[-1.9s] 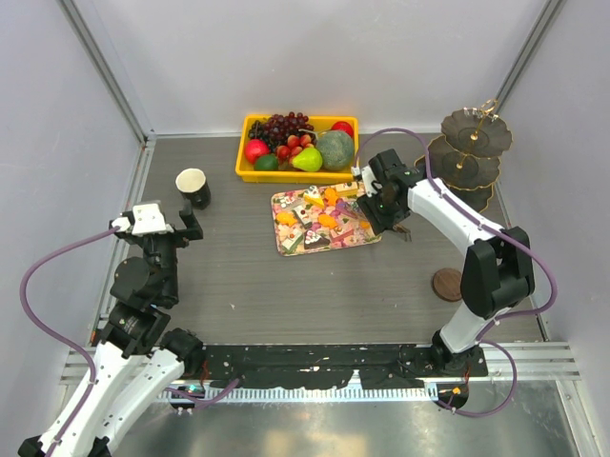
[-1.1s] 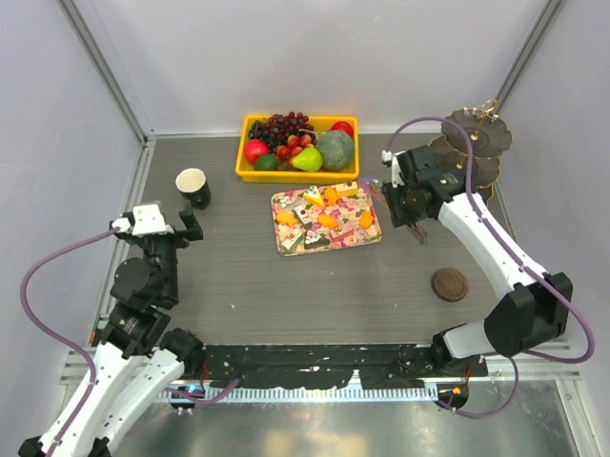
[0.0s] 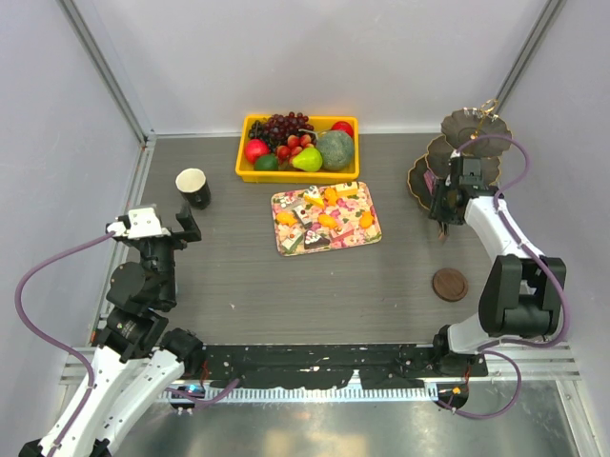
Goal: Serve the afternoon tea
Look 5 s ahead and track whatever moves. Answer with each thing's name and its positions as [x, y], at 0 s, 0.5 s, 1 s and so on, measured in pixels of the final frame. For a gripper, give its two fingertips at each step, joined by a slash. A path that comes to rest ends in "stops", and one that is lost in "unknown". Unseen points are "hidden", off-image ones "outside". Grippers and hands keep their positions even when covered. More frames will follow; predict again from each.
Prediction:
metal tongs: [437, 211] [433, 210] [427, 217] [421, 223] [395, 229] [375, 237] [355, 246] [352, 247] [357, 242] [383, 232] [433, 220]
chocolate cake slice: [316, 239] [316, 239] [316, 239] [316, 239] [316, 239] [316, 239] [316, 239] [316, 238] [318, 225] [349, 203] [409, 187]
robot's right gripper: [433, 217]/[444, 220] [428, 218]/[440, 221] [430, 216]/[445, 220] [414, 223]/[428, 225] [359, 252]/[372, 246] [357, 261]/[367, 249] [352, 262]/[363, 248] [352, 264]/[361, 250] [356, 259]/[361, 251] [385, 240]/[394, 235] [433, 231]/[444, 229]

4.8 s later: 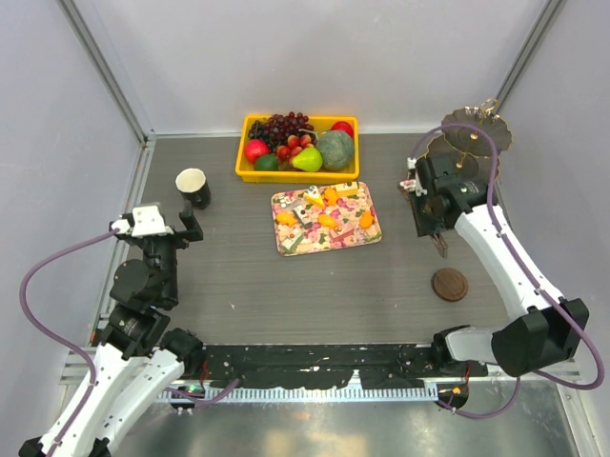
metal tongs: [426, 222] [447, 217] [450, 213] [449, 212] [450, 212] [402, 216] [360, 215] [346, 213] [340, 215] [353, 218] [383, 222]
chocolate cake slice: [409, 187] hidden hidden hidden hidden hidden [451, 194] [451, 194] [451, 194] [451, 194] hidden
yellow cake slice: [314, 198] [314, 198] [314, 198] [314, 198] [314, 198] [314, 198] [314, 198] [314, 197] [314, 196] [329, 197] [361, 198]
robot's right gripper: [423, 232]/[433, 230] [442, 232]/[453, 232] [447, 229]/[457, 229] [445, 228]/[456, 228] [444, 226]/[460, 226] [405, 227]/[419, 225] [354, 229]/[365, 223] [341, 224]/[353, 215] [337, 227]/[348, 218] [337, 228]/[349, 218] [343, 225]/[351, 219]

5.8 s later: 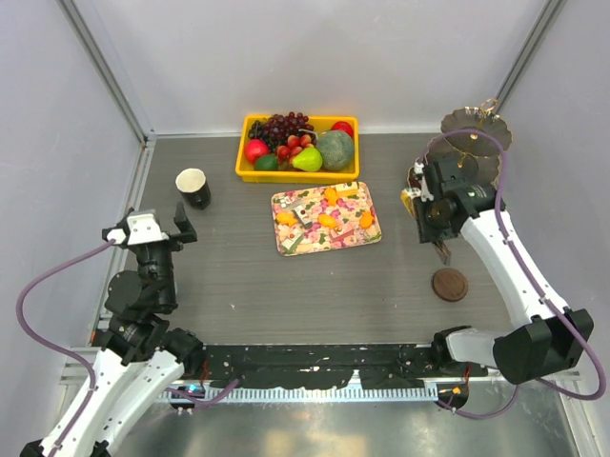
metal tongs: [430, 228] [450, 224] [470, 219] [474, 218] [473, 218] [475, 222] [478, 234] [413, 243] [359, 217] [345, 206] [340, 208]
yellow cake slice: [411, 199] hidden hidden hidden hidden [467, 192] stops
robot's left gripper: [134, 208]/[179, 201] [130, 210]/[175, 202] [133, 209]/[178, 203] [135, 208]/[180, 202] [138, 208]/[182, 202] [136, 208]/[181, 202] [136, 208]/[181, 202] [136, 208]/[181, 202] [138, 208]/[183, 202] [142, 206]/[187, 202] [148, 205]/[192, 202]
robot's right gripper: [423, 240]/[434, 238] [454, 247]/[465, 249] [468, 231]/[479, 234] [463, 228]/[473, 230] [461, 220]/[474, 222] [464, 222]/[479, 226] [466, 233]/[476, 239] [401, 248]/[411, 249] [352, 226]/[362, 221] [341, 215]/[349, 205] [339, 222]/[347, 209]

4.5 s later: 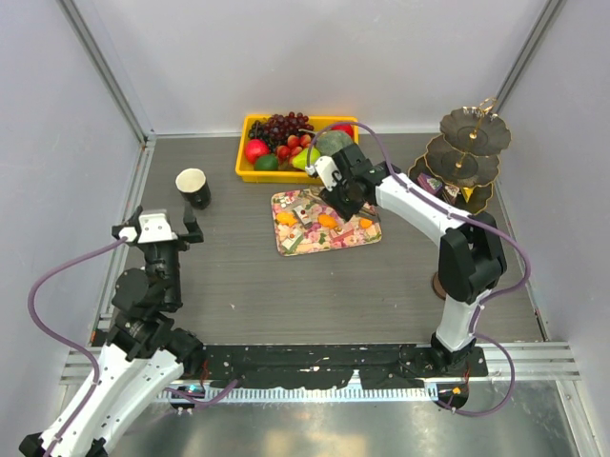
metal tongs: [344, 206] [339, 208] [341, 209] [342, 209] [360, 213] [389, 219] [420, 220] [427, 231] [431, 234] stops
cream layered cake bar: [293, 204] [293, 204] [292, 202] [292, 201] [314, 192] [353, 177] [401, 170] [419, 181] [430, 185] stops
robot's right gripper: [341, 216]/[349, 206] [339, 221]/[347, 209] [332, 217]/[338, 204] [340, 221]/[342, 218] [355, 219]/[357, 216] [391, 228]/[395, 226] [422, 227]/[427, 227] [420, 240]/[424, 241] [426, 239]/[430, 241] [423, 245]/[427, 246] [422, 242]/[425, 243]

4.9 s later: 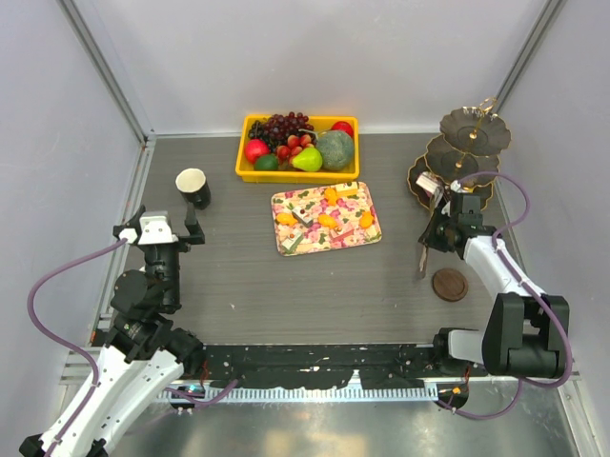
metal tongs: [430, 234] [430, 240] [432, 243] [434, 246] [423, 249] [389, 252] [376, 254] [367, 254] [371, 245] [369, 246] [363, 245]
cream layered cake bar: [429, 184] [428, 193] [429, 197] [430, 200] stops
pink layered cake bar: [342, 233] [342, 233] [342, 233] [342, 233] [342, 233] [342, 233] [342, 233] [342, 227] [345, 222] [345, 217] hidden
robot's right gripper: [422, 241]/[426, 242] [422, 249]/[425, 250] [421, 250]/[429, 253] [422, 253]/[438, 259] [410, 251]/[423, 253] [378, 261]/[391, 259] [368, 267]/[379, 263] [364, 262]/[373, 259] [368, 254]/[381, 249] [364, 258]/[382, 251] [358, 259]/[373, 252]

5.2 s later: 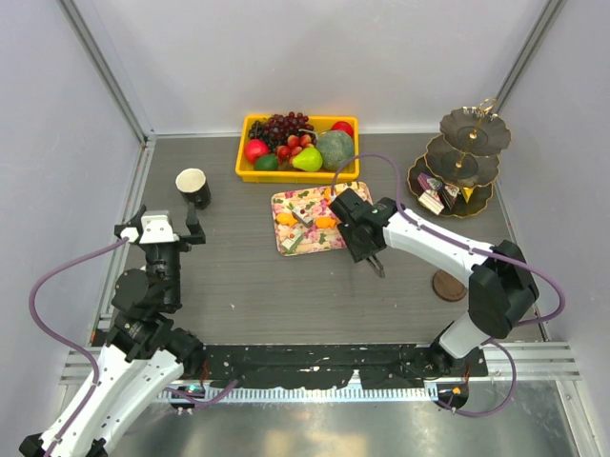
metal tongs: [360, 245] [379, 229] [407, 208] [435, 187] [442, 182] [443, 182] [418, 200] [377, 219] [335, 231] [344, 225] [354, 219]
white-topped brown cake bar: [303, 216] [303, 216] [303, 216] [303, 216] [303, 216] [303, 216] [303, 216] [303, 216] [303, 216] [313, 205] [322, 194]
robot's right gripper: [360, 257]/[370, 252] [376, 232]/[386, 227] [425, 204]/[436, 202] [437, 192]/[448, 191] [439, 190]/[451, 189] [435, 189]/[455, 188] [419, 207]/[436, 205] [355, 239]/[367, 230] [336, 243]/[348, 231] [336, 242]/[344, 234] [354, 228]/[360, 222]

